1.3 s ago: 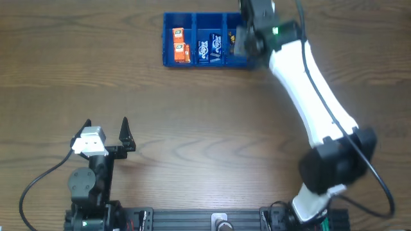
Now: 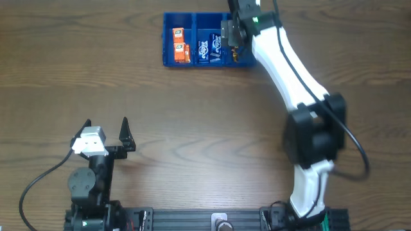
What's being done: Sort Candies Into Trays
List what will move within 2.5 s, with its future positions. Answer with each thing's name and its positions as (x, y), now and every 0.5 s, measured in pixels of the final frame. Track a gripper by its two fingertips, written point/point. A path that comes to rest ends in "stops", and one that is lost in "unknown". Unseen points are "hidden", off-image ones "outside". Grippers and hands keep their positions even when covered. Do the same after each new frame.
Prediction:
robot's right gripper: (231, 32)/(262, 32) (284, 90)/(321, 94) (283, 116)/(317, 118) (280, 118)/(314, 116) stops

